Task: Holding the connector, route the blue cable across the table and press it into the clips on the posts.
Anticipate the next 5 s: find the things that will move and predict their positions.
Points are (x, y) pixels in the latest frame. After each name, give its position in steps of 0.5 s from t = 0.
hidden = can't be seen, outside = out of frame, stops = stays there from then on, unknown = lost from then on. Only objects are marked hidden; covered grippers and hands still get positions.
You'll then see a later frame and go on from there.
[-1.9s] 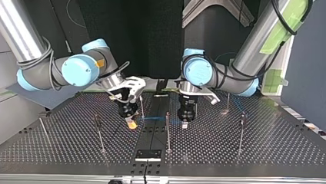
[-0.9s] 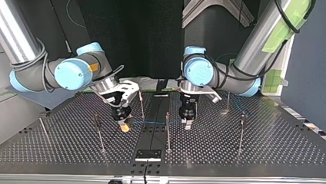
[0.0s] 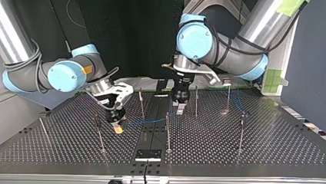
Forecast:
blue cable with connector: (195, 101) (195, 100) (194, 100) (194, 100) (194, 100) (194, 100) (194, 100) (194, 99) (194, 98) (193, 97) (193, 95)
robot's left gripper: (178, 109) (160, 104) (150, 106) (147, 112) (148, 122) (147, 131) (149, 130) (152, 120) (152, 107) (152, 99) (153, 87)
robot's right gripper: (122, 125) (118, 126) (114, 125) (114, 124) (114, 125) (114, 125) (114, 125) (115, 123) (120, 112) (122, 100) (124, 91)

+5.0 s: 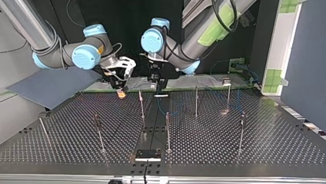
blue cable with connector: (193, 95) (192, 93) (191, 93) (191, 94) (189, 96) (187, 96) stops
robot's left gripper: (153, 87) (154, 81) (149, 87) (151, 92) (151, 97) (151, 94) (152, 99) (149, 93) (145, 90) (147, 87) (149, 91)
robot's right gripper: (124, 91) (126, 82) (127, 83) (124, 87) (121, 91) (119, 92) (121, 93) (122, 92) (121, 95) (123, 91) (124, 89)

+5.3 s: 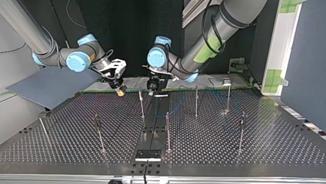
blue cable with connector: (186, 96) (185, 97) (183, 98) (181, 98) (180, 98) (179, 98) (178, 98) stops
robot's left gripper: (151, 95) (152, 103) (154, 109) (153, 104) (144, 93) (145, 89) (130, 83) (129, 85) (125, 88) (124, 96) (125, 98)
robot's right gripper: (123, 90) (119, 94) (113, 100) (112, 100) (107, 101) (106, 101) (102, 101) (98, 101) stops

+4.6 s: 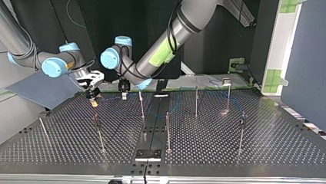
blue cable with connector: (176, 99) (176, 99) (175, 99) (174, 100) (172, 100) (170, 100) (167, 101) (165, 102) (165, 102) stops
robot's left gripper: (125, 96) (124, 100) (128, 100) (126, 100) (124, 101) (116, 102) (110, 103) (106, 109) (114, 114) (112, 123) (115, 128)
robot's right gripper: (98, 101) (98, 101) (98, 101) (98, 102) (89, 111) (83, 113) (78, 115) (71, 117) (74, 117) (72, 119) (69, 120)

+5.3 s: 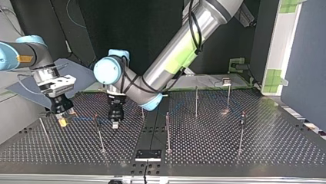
robot's left gripper: (115, 127) (114, 120) (120, 117) (109, 105) (109, 110) (112, 113) (124, 113) (130, 104) (139, 101) (150, 94) (156, 76)

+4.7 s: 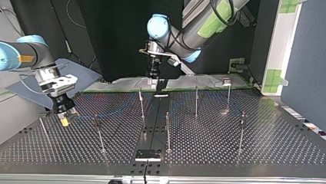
robot's left gripper: (151, 86) (159, 69) (161, 65) (169, 60) (180, 50) (183, 45) stops

